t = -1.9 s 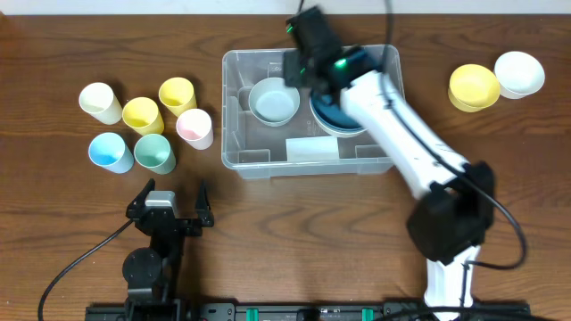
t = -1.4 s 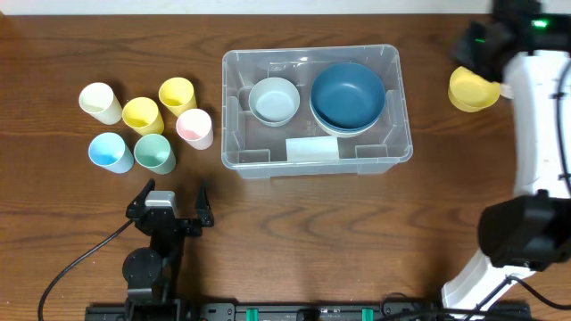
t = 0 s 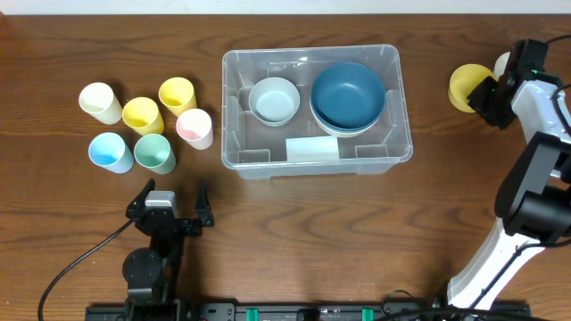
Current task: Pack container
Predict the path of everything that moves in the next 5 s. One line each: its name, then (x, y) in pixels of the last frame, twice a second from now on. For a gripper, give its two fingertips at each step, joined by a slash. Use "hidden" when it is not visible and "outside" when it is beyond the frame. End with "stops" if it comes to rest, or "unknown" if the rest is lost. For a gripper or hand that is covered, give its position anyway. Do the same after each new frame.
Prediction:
yellow bowl: (473, 87) (474, 64) (475, 41) (449, 37) (383, 59) (317, 82) (277, 95) stops
robot's right gripper: (476, 106)/(484, 114) (480, 109)/(480, 109) (494, 90)/(494, 90) (429, 29)/(429, 29) (305, 66)/(305, 66) (301, 87)/(302, 87) (294, 86)/(307, 88) (289, 86)/(299, 87) (285, 93)/(293, 93) (286, 97)/(294, 96) (286, 80)/(299, 80)

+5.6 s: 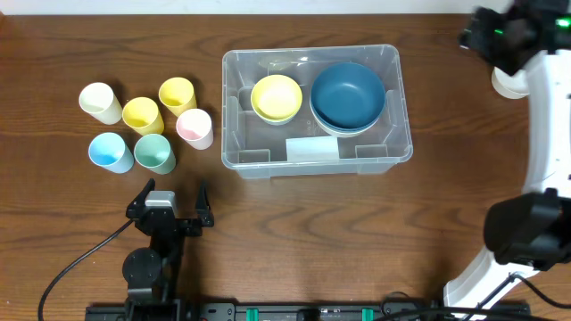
white bowl: (518, 75) (518, 75) (517, 75) (515, 76) (508, 79) (494, 85) (499, 43) (377, 27) (292, 58) (268, 81) (272, 88)
robot's right gripper: (464, 34)/(494, 53) (522, 87)/(542, 111) (524, 86)/(539, 105) (524, 87)/(534, 98) (524, 99)/(526, 101) (515, 101)/(515, 101) (520, 61)/(520, 61) (404, 20)/(404, 20) (292, 65)/(292, 65) (297, 80)/(297, 80) (294, 87)/(303, 87)

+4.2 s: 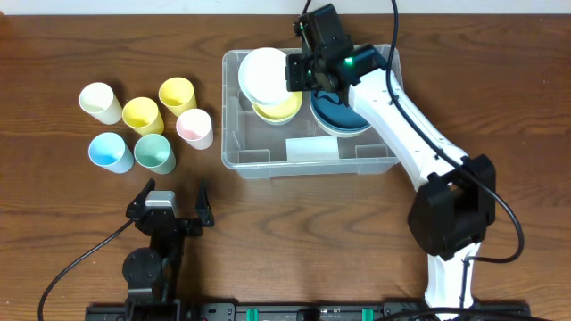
white bowl: (266, 77) (270, 84) (273, 92) (276, 96) stops
robot's left gripper: (154, 180)/(202, 180) (154, 180)/(202, 180) (154, 180)/(202, 180) (154, 180)/(202, 180) (154, 180)/(202, 180) (154, 180)/(202, 180) (168, 175)/(214, 183) (152, 171)/(204, 173) (157, 159)/(207, 156) (158, 157)/(201, 139) (153, 135)/(194, 118)
robot's right gripper: (294, 73)/(294, 73) (298, 86)/(298, 86) (289, 86)/(305, 85) (297, 60)/(325, 60) (478, 24)/(516, 54) (521, 68)/(546, 106) stops

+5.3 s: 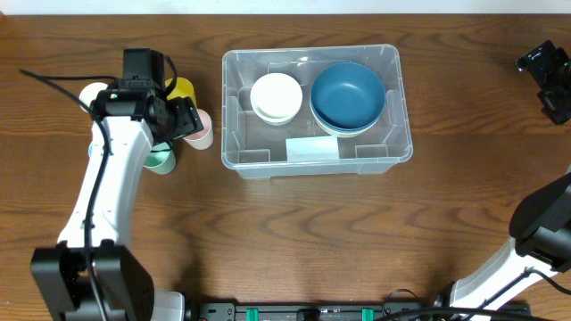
pink cup: (195, 128) (195, 128) (195, 128) (195, 128) (195, 128) (200, 132) (232, 123) (265, 113) (288, 113) (298, 127) (302, 134)
robot's left gripper: (156, 135)/(191, 121) (167, 135)/(195, 126) (172, 129)/(192, 125) (179, 137)/(191, 134) (178, 132)/(188, 130) (182, 133)/(183, 133) (168, 115)/(169, 115) (203, 101)/(204, 101) (278, 116)/(279, 116) (283, 128)/(284, 128) (285, 129)/(286, 129)

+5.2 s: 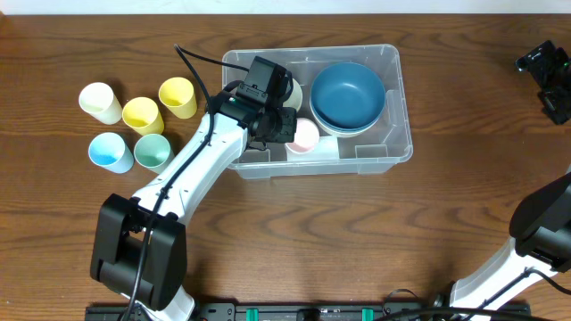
green cup: (155, 153) (155, 153) hidden (155, 153) (155, 153) (154, 155) (156, 141) (187, 131) (235, 130) (282, 130) (301, 130)
robot's left gripper: (284, 128)/(288, 128) (292, 126)/(297, 127) (275, 117)/(289, 118) (161, 108)/(188, 101) (154, 147)/(177, 139) (166, 148)/(168, 148) (167, 143)/(167, 143) (205, 111)/(206, 111) (295, 118)/(296, 118) (302, 127)/(303, 127) (293, 125)/(309, 128)

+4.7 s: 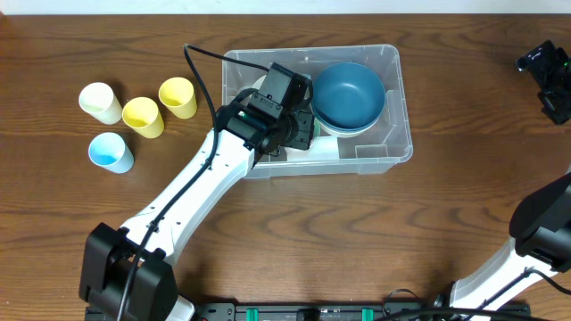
yellow cup: (143, 117) (143, 117) (143, 117) (143, 117) (142, 117) (136, 122) (134, 126) (141, 127) (149, 113) (185, 101) (248, 109)
robot's left gripper: (296, 126)/(308, 128) (268, 122)/(284, 124) (138, 98)/(159, 91) (147, 103)/(166, 98) (155, 113)/(169, 110) (138, 123)/(149, 120) (146, 122)/(147, 122) (151, 121)/(152, 121) (163, 105)/(164, 104) (174, 95)/(175, 95) (267, 110)/(268, 110)

